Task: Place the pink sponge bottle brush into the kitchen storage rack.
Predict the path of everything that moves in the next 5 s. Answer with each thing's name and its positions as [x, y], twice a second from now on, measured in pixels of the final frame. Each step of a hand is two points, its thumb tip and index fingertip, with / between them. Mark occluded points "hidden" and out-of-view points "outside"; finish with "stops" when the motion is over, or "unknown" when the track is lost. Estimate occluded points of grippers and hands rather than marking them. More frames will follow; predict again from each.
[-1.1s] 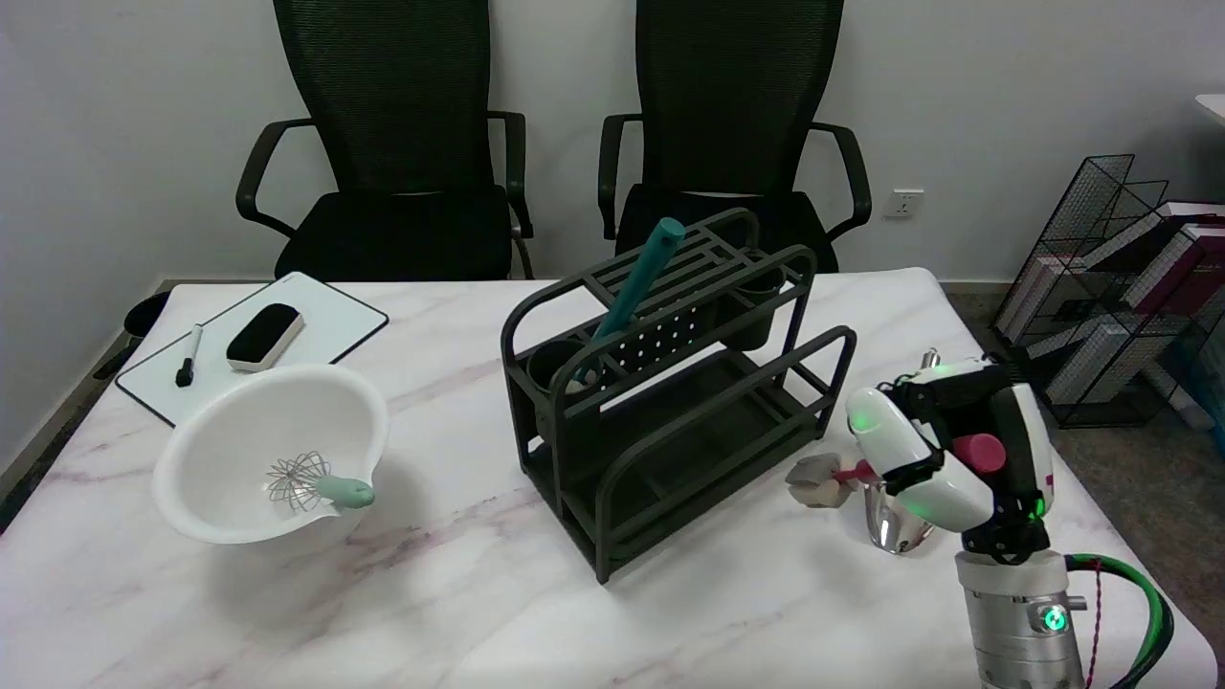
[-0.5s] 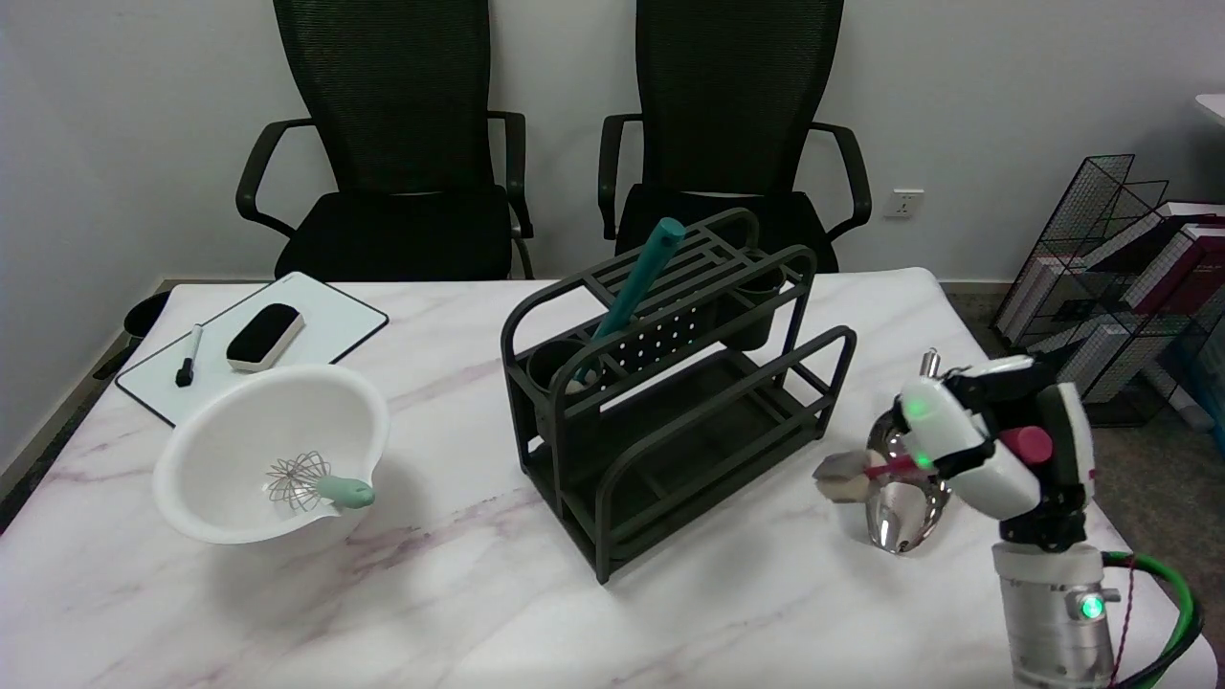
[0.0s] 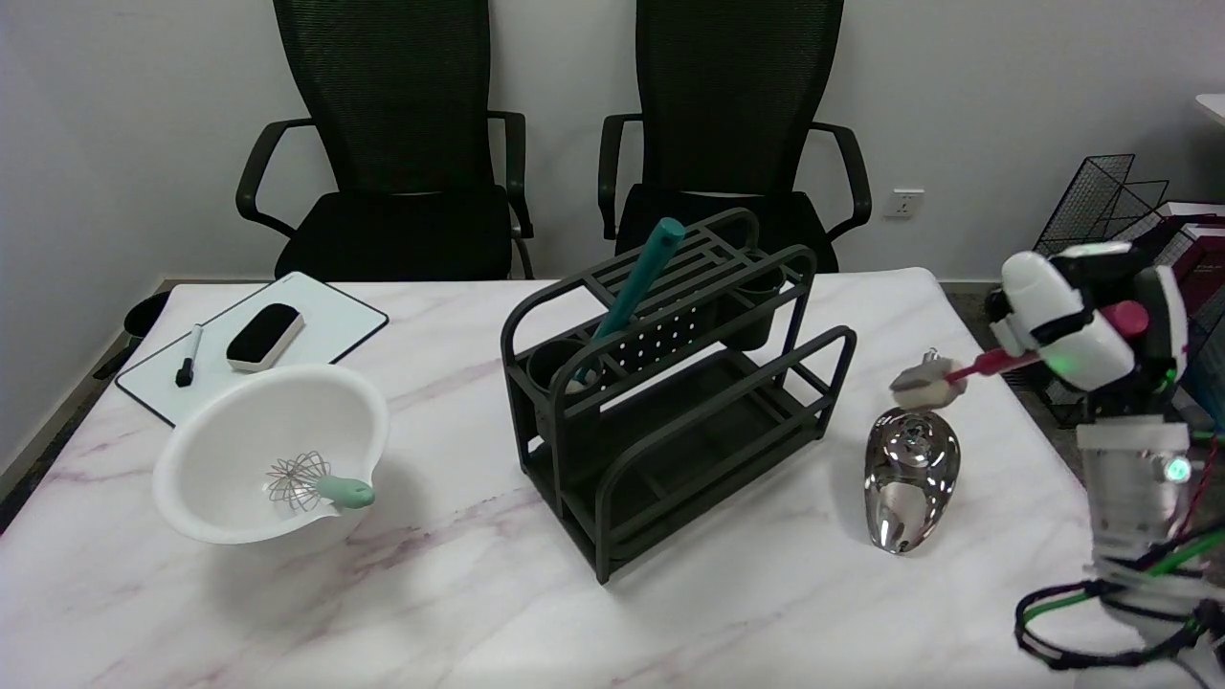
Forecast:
pink sponge bottle brush: [1022, 354] [1055, 266] [1027, 184] [974, 138] [906, 113] [838, 88] [838, 103] [837, 119] [836, 134] [827, 142] [819, 155]
five-fingered robot hand: [1016, 266]/[1003, 316] [1055, 161]/[1034, 222] [1027, 65]/[1008, 134] [973, 22]/[955, 84] [904, 11]/[887, 55] [835, 0]/[819, 27] [826, 3]/[815, 45] [818, 6]/[810, 64] [810, 10]/[806, 82] [794, 22]/[798, 93] [783, 38]/[790, 103]

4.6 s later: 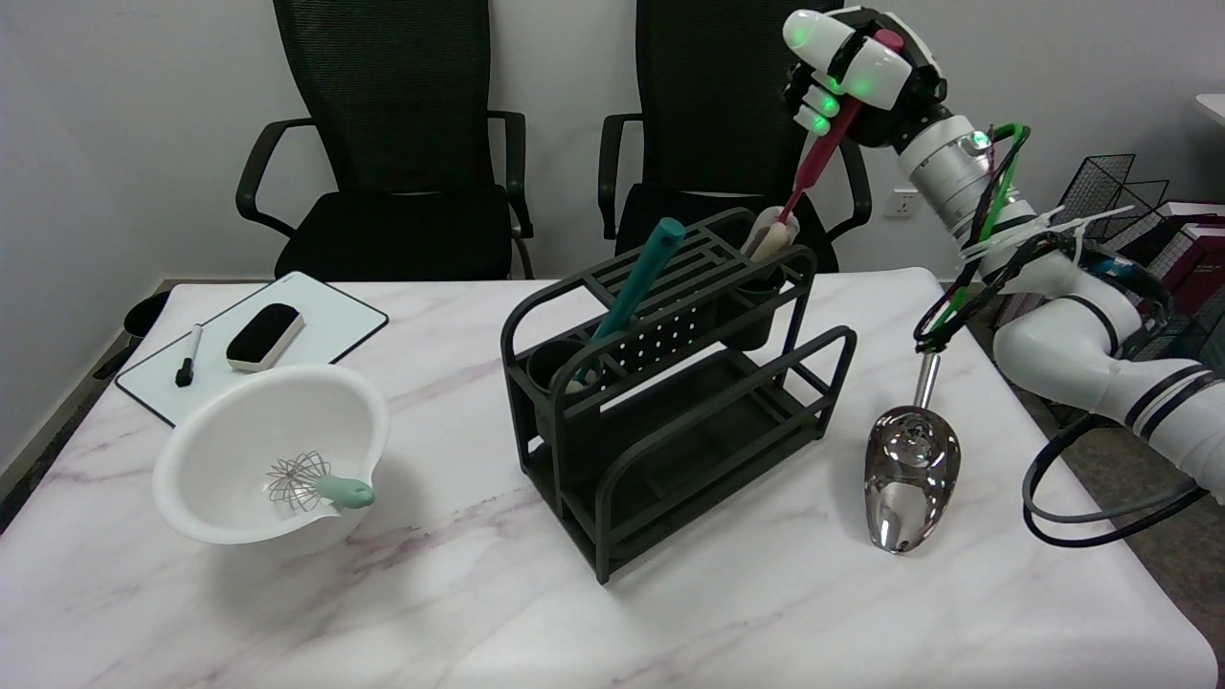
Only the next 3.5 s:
pink sponge bottle brush: [825, 144] [817, 158] [806, 172] [795, 186] [780, 224] [771, 247] stops
five-fingered robot hand: [790, 25]/[796, 96] [781, 41]/[788, 105] [770, 55]/[777, 118] [759, 69]/[765, 132] [758, 77]/[753, 140] [778, 82]/[756, 93] [835, 112]/[814, 72] [894, 151]/[884, 88]

